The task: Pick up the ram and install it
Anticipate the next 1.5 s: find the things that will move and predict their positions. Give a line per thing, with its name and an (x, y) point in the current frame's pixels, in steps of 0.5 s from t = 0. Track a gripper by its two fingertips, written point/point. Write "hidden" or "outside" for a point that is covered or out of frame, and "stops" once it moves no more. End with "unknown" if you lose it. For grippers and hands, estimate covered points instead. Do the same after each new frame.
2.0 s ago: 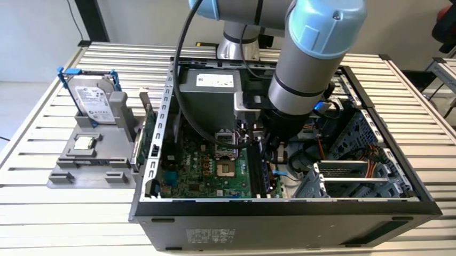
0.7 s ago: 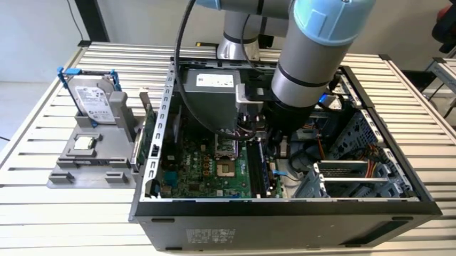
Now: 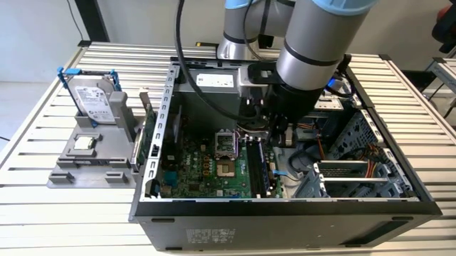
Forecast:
gripper: (271, 144)/(271, 144) (273, 137)/(273, 137) (276, 130)/(276, 130) (277, 128)/(277, 128)

